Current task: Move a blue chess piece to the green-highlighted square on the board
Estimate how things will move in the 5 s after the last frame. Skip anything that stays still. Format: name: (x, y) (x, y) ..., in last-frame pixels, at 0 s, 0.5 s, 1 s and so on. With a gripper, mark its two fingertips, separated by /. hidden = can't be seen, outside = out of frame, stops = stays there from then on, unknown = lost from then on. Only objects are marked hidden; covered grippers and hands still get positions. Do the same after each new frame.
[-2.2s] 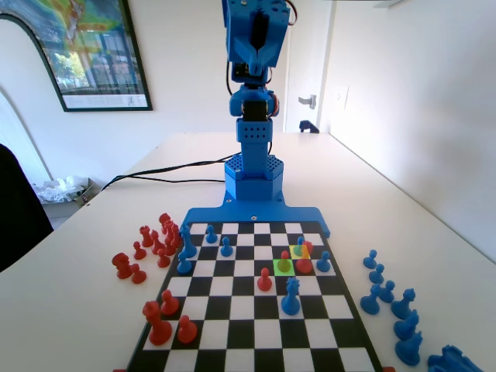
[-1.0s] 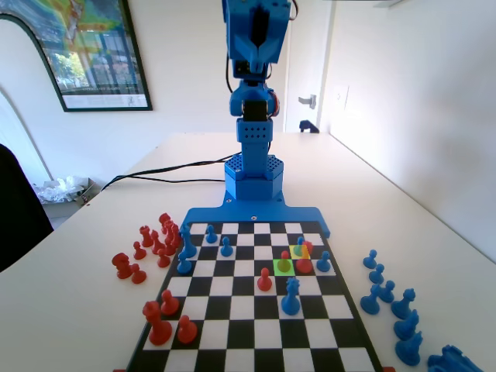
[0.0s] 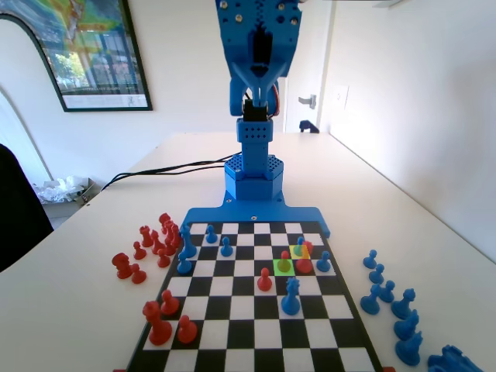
red pawn: (284, 263) (284, 263) (284, 263) (284, 263) (284, 263) (284, 263) (284, 263) (284, 263) (284, 263) (282, 263) (257, 228)
gripper: (256, 137)/(256, 137) (258, 185)/(258, 185) (275, 214)/(275, 214) (265, 239)/(266, 239) (271, 247)/(275, 247) (280, 255)/(285, 255) (282, 268)/(288, 267) (282, 271)/(288, 270) (280, 273)/(286, 272) (279, 277)/(281, 277) (253, 236)/(255, 236)

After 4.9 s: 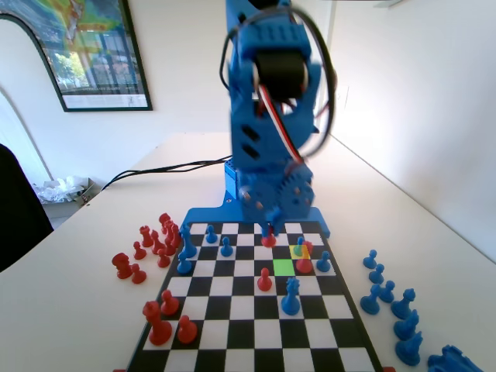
red pawn: (269, 237) (210, 189) (169, 170) (158, 174) (143, 201) (143, 222) (146, 228) stops
gripper: (261, 245)/(263, 245) (202, 197)/(204, 197) (169, 181)/(170, 181) (157, 189)/(158, 190) (144, 215)/(145, 215) (140, 232)/(141, 233) (146, 239)/(147, 240) (148, 240)/(153, 243) (148, 219)/(150, 220) (183, 225)/(183, 225) (254, 225)/(254, 225)

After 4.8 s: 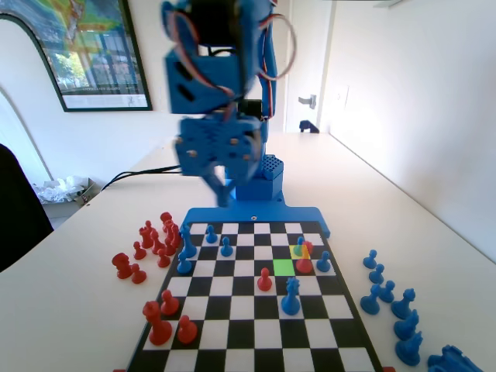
blue pawn: (299, 247) (299, 247) (299, 247) (299, 247) (299, 247) (299, 247) (299, 247) (298, 246) (286, 245) (278, 247) (278, 254)
gripper: (227, 225)/(227, 225) (283, 226)/(283, 226) (305, 233)/(305, 233) (303, 243)/(309, 242) (296, 248)/(304, 247) (296, 253)/(304, 252) (293, 257)/(300, 256) (296, 257)/(298, 257) (286, 253)/(288, 253) (273, 259)/(276, 259) (277, 268)/(279, 268)

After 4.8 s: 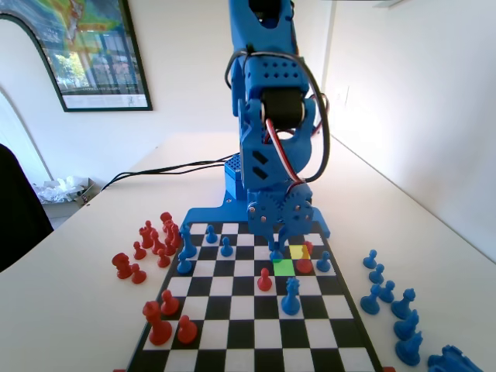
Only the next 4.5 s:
blue pawn: (277, 253) (279, 256) (282, 259) stops
gripper: (273, 265)/(275, 265) (280, 267)/(282, 267) (283, 273)/(285, 273) (284, 278)/(290, 277) (276, 275)/(284, 275) (277, 257)/(277, 257) (271, 177)/(271, 177) (258, 137)/(258, 137) (258, 128)/(258, 128) (252, 108)/(253, 108)

